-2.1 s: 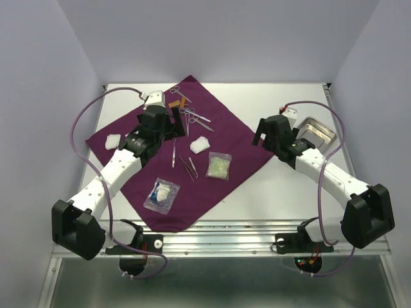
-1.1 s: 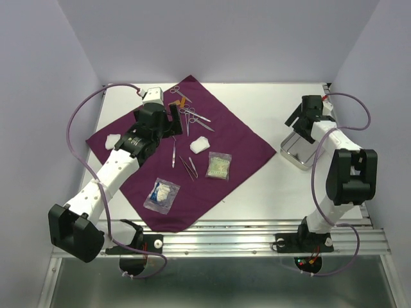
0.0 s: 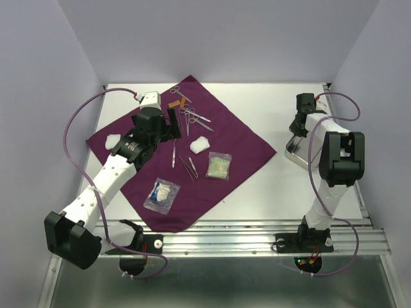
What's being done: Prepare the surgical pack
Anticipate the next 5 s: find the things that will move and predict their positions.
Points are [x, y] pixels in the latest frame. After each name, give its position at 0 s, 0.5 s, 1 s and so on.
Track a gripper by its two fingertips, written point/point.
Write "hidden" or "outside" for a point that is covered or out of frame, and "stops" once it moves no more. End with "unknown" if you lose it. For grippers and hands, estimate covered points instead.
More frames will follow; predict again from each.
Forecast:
steel tray: [311, 142] [296, 137] [266, 133] [258, 133] [253, 133] stops
left gripper: [171, 109]/[179, 136] [171, 109]/[178, 136] [171, 109]/[178, 136] [171, 110]/[179, 136] [170, 110]/[179, 136] [162, 107]/[173, 133] [154, 105]/[166, 131] [150, 104]/[162, 129] stops
right gripper: [292, 131]/[297, 135] [278, 124]/[283, 127] [246, 126]/[251, 128] [238, 132]/[242, 133] [229, 137]/[237, 136] [217, 140]/[226, 139] [205, 143]/[215, 142] [197, 146]/[208, 144] [196, 149]/[207, 147] [195, 152]/[205, 150] [194, 155]/[204, 153]

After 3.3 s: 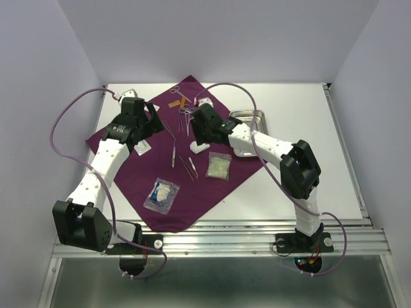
right gripper: [198, 144]/[209, 143] [197, 148]/[207, 146] [196, 151]/[206, 149] [195, 154]/[204, 152] [193, 157]/[203, 155] [192, 160]/[202, 158] [191, 164]/[200, 161] [190, 167]/[199, 164] [190, 170]/[198, 168] stops

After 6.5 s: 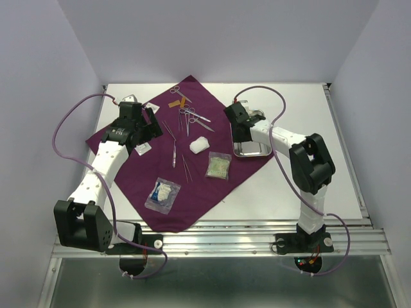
thin straight tweezers: [186, 169] [186, 169] [186, 169] [186, 169] [188, 168] [192, 160] [220, 142] [238, 137] [238, 142] stops
right gripper: [236, 142]/[243, 141] [220, 148]/[228, 147] [205, 156]/[212, 154] [190, 167]/[197, 165] [187, 171]/[192, 169] [191, 164]/[194, 163] [219, 144]/[222, 143] [236, 136]/[240, 135] [235, 140]/[241, 139] [220, 134]/[227, 133] [205, 129]/[212, 127]

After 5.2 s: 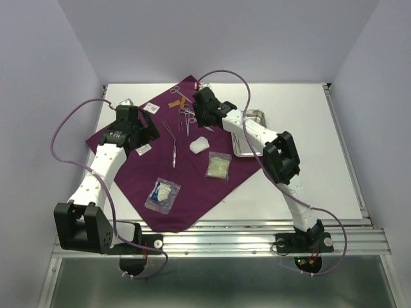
right gripper: [200, 127]/[207, 125] [201, 127]/[208, 125] [202, 128]/[209, 126] [202, 128]/[209, 126] [203, 129]/[210, 127] [204, 129]/[211, 127] [204, 130]/[212, 127] [205, 130]/[212, 128] [206, 131]/[213, 128] stops

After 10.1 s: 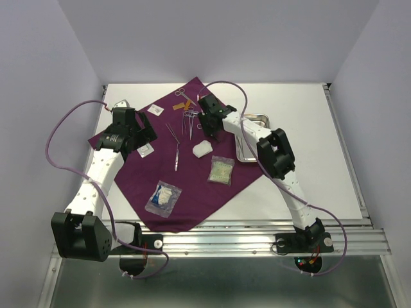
right gripper: [208, 137]/[215, 134] [208, 136]/[213, 134] [211, 131]/[215, 129] [214, 125]/[219, 123] [215, 124]/[220, 123] [214, 126]/[219, 124] [213, 127]/[218, 125] [212, 128]/[218, 127] [212, 130]/[217, 128] stops

